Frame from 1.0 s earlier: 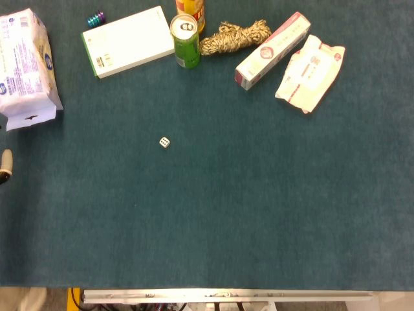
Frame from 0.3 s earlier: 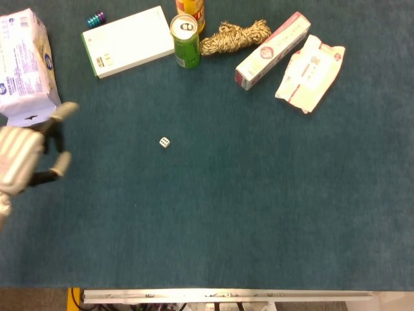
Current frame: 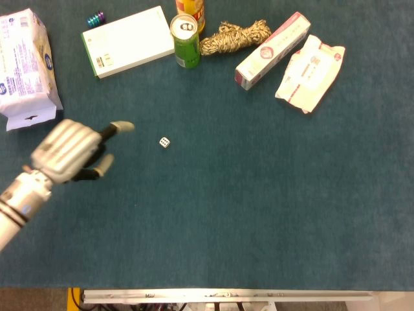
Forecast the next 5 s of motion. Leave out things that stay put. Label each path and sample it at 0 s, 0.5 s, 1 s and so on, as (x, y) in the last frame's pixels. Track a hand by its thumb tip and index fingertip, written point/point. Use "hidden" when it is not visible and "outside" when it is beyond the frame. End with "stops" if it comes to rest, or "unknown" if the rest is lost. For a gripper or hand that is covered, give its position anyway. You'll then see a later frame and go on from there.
small white die: (164, 142) (164, 142) (164, 142) (160, 140) (153, 137) (150, 131) (150, 131) (149, 127) (148, 121) stops
five-fingered robot hand: (111, 156)/(133, 127) (151, 165)/(175, 154) (160, 165)/(183, 153) (152, 161)/(172, 148) (138, 155)/(158, 143) (129, 148)/(150, 135) (134, 155)/(154, 142) (133, 146)/(152, 133) (123, 136)/(141, 116) (99, 126)/(112, 90) (54, 137)/(56, 92)

